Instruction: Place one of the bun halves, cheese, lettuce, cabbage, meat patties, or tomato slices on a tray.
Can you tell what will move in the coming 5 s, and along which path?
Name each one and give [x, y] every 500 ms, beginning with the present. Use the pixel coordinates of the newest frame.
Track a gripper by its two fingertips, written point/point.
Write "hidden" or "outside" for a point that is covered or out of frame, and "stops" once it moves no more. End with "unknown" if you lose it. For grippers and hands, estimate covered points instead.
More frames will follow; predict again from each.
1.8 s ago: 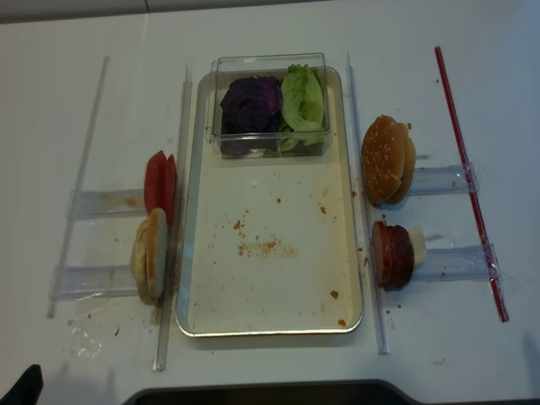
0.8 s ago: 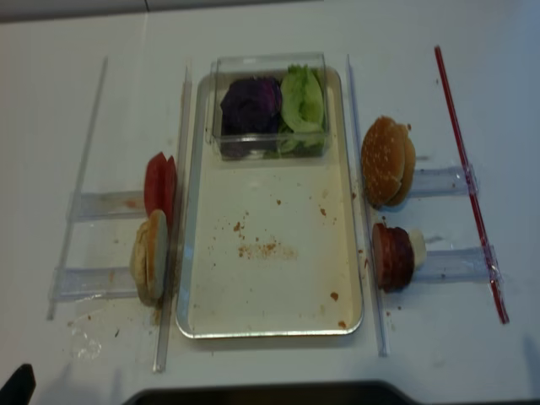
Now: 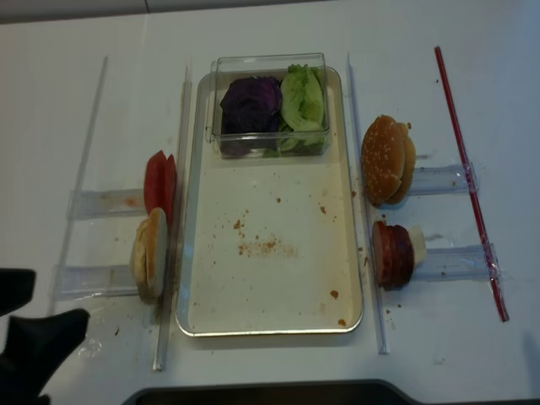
plain bottom bun half: [156, 252] [156, 252] [156, 252] [156, 252] [156, 252] [156, 252] [156, 252] [156, 252] [155, 254] [154, 250] [156, 239]
black robot gripper: [33, 275]/[85, 314] [97, 242]/[142, 274] [118, 167]/[154, 213] [125, 190]/[160, 219] [133, 213]/[165, 226] [139, 232]/[169, 231] [142, 233]/[165, 233] [142, 236]/[164, 236] [143, 243]/[162, 245] [140, 242]/[157, 244] [139, 230]/[155, 231]

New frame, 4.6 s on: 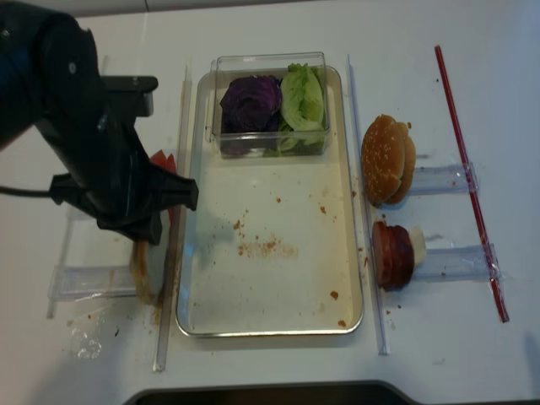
plain bottom bun half: [154, 250] [158, 237] [205, 226] [253, 215] [277, 214] [274, 223] [272, 232] [268, 239] stops
black robot gripper: [140, 241]/[156, 244] [141, 228]/[156, 230] [185, 220]/[200, 219] [229, 213]/[244, 207] [251, 213]/[266, 206] [248, 221]/[264, 215] [246, 230]/[262, 225] [238, 238]/[272, 225] [235, 237]/[278, 223] [205, 202]/[252, 202] [157, 144]/[207, 159]

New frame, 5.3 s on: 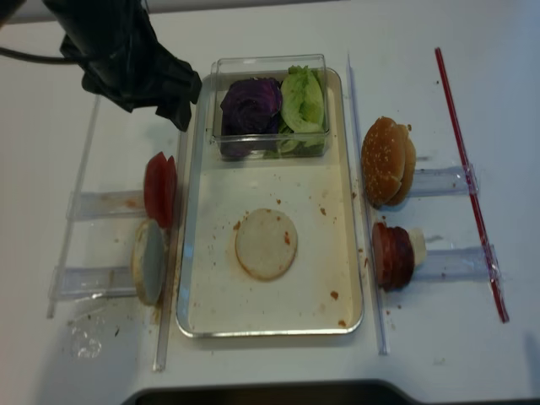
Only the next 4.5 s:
black robot gripper: [135, 110]/[184, 129] [80, 86]/[130, 102] [17, 131]/[55, 132] [1, 218]/[10, 222] outside [0, 355]/[31, 374] [0, 363]/[37, 382] [0, 344]/[39, 364] [0, 341]/[28, 361] [0, 341]/[27, 361]

